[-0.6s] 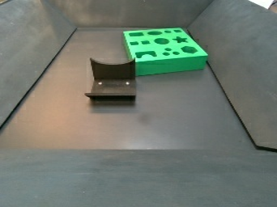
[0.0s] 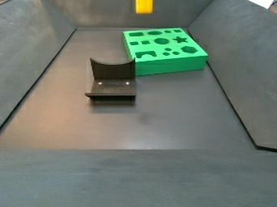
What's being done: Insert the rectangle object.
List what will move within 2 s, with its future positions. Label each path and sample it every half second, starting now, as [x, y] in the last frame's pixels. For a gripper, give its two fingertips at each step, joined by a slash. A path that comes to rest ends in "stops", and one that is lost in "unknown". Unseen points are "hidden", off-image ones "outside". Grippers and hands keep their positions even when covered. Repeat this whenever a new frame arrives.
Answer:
yellow rectangular block: [144, 3] [137, 10] [137, 14] [135, 19] [134, 22]
robot gripper: outside outside [129, 6]/[145, 5] [126, 13]/[142, 12] [126, 17]/[142, 15]

